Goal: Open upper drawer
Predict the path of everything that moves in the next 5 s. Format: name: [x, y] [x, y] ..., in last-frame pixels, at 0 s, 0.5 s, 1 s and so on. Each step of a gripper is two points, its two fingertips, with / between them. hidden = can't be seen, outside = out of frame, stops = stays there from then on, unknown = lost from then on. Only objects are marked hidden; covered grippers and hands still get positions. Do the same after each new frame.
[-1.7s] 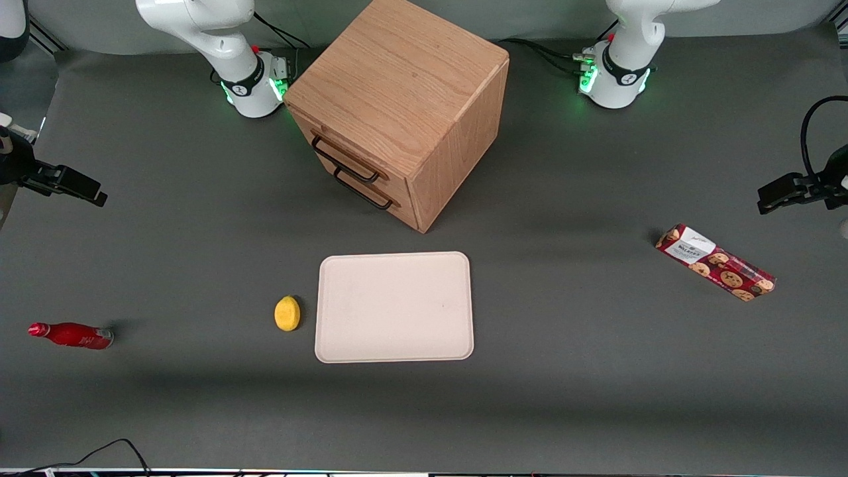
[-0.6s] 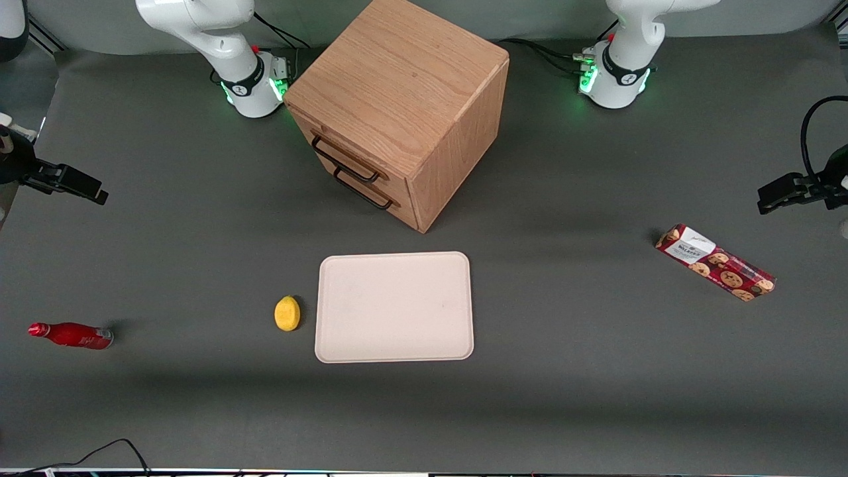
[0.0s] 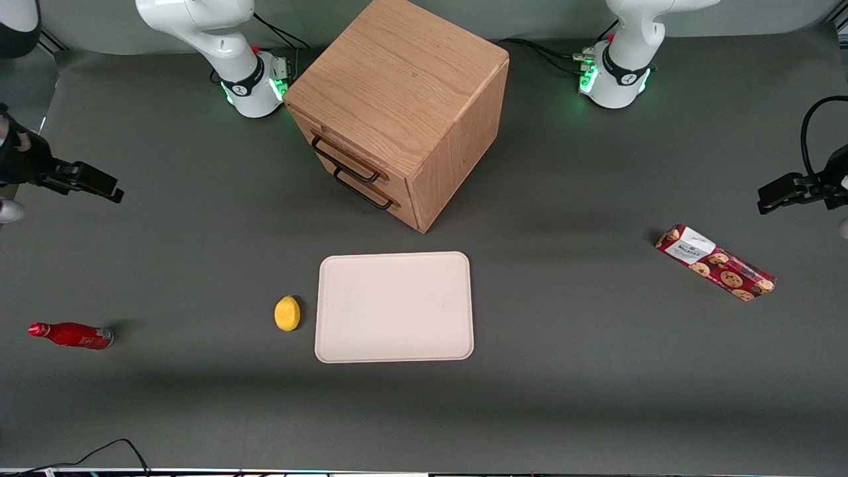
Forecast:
gripper: [73, 191]/[121, 199] [144, 178]/[195, 175] [217, 159]/[268, 146] [261, 149]/[309, 131] [272, 153]/[319, 135] [294, 154]/[336, 129] [297, 176]/[331, 145] [303, 181]/[335, 151] [312, 186]/[342, 157] stops

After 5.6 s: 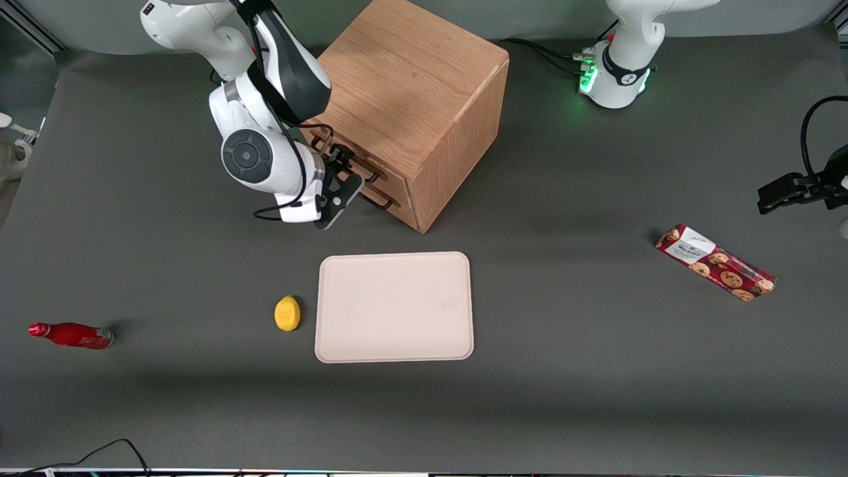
wooden upper drawer with black handle: [396, 103] [387, 114] [376, 126] [359, 146] [350, 158] [339, 172] [329, 184] [325, 188] [325, 189] [323, 192] [318, 197]
gripper: [323, 196]/[347, 165] [318, 202]/[340, 169] [302, 219]/[322, 185] [287, 240]/[307, 205] [274, 254]/[293, 219] [263, 266]/[282, 230] [247, 279]/[267, 243] [248, 285]/[267, 248] [256, 291]/[275, 254] [257, 295]/[274, 257] [250, 301]/[268, 263]

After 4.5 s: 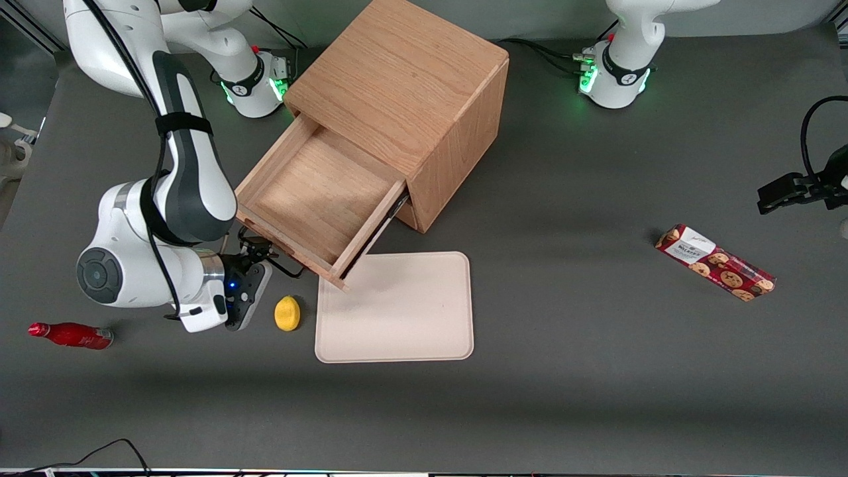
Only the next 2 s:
gripper: [257, 295]/[274, 257] [250, 301]/[268, 263] [240, 298]/[261, 260] [185, 259]/[218, 225] [125, 214]/[173, 198]

